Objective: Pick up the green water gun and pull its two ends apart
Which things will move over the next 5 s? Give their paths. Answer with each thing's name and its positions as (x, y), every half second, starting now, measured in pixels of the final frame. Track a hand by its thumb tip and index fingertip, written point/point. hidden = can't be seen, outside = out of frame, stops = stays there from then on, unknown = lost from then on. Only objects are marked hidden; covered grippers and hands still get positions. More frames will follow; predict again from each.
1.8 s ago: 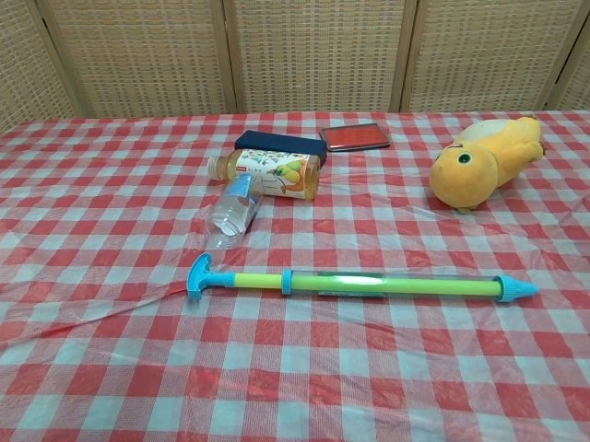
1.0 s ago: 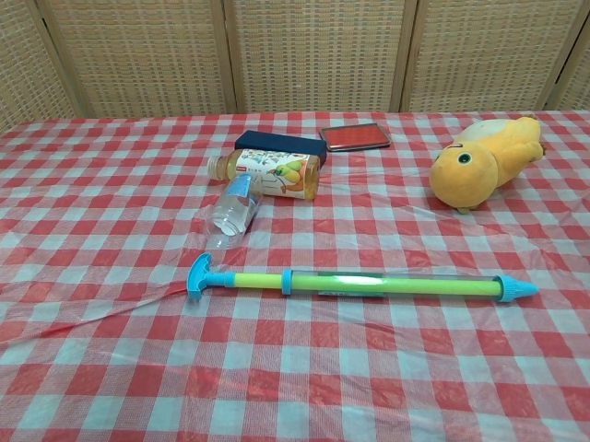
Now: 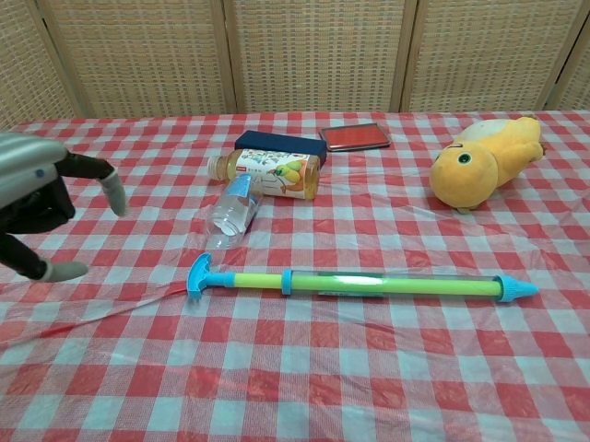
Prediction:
green and blue water gun: (363, 284) (363, 284) (363, 284) (363, 284) (363, 285) (375, 287) (391, 223) (279, 178) (246, 157) (251, 134) (257, 138)
left robot hand: (86, 269)/(123, 214) (160, 272)/(184, 231) (221, 276)/(234, 246) (228, 281)/(238, 257) (226, 292)/(237, 271) (223, 292)/(233, 268) (213, 233)/(222, 209) (122, 188)/(133, 165) (100, 169)/(111, 147) (106, 141)/(117, 118) (112, 145)/(124, 122)
right robot hand: outside outside outside outside outside outside outside outside (573, 250)/(522, 105) (472, 212)/(433, 123) (425, 202)/(397, 127)

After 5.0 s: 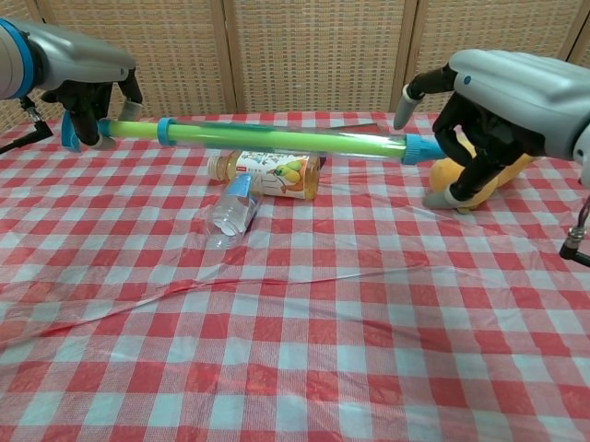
green and blue water gun: (257, 138) (261, 143) (267, 146) (268, 143) (270, 143) (278, 146) (285, 149) (297, 151) (309, 149) (322, 142) (326, 141)
left robot hand: (112, 145)/(124, 122) (115, 148)/(126, 125) (119, 147)/(131, 124) (120, 149)/(131, 125) (121, 148)/(132, 124) (124, 148)/(133, 124) (113, 153)/(121, 129) (93, 163)/(99, 139) (76, 169)/(80, 146) (60, 169)/(64, 145) (59, 167)/(64, 142)
right robot hand: (425, 202)/(397, 127) (411, 202)/(387, 131) (394, 202)/(378, 141) (402, 192)/(388, 132) (410, 182)/(411, 141) (420, 182)/(427, 147) (449, 184)/(455, 151) (495, 179)/(503, 146) (539, 169)/(548, 135) (573, 155)/(584, 121) (586, 155)/(588, 120)

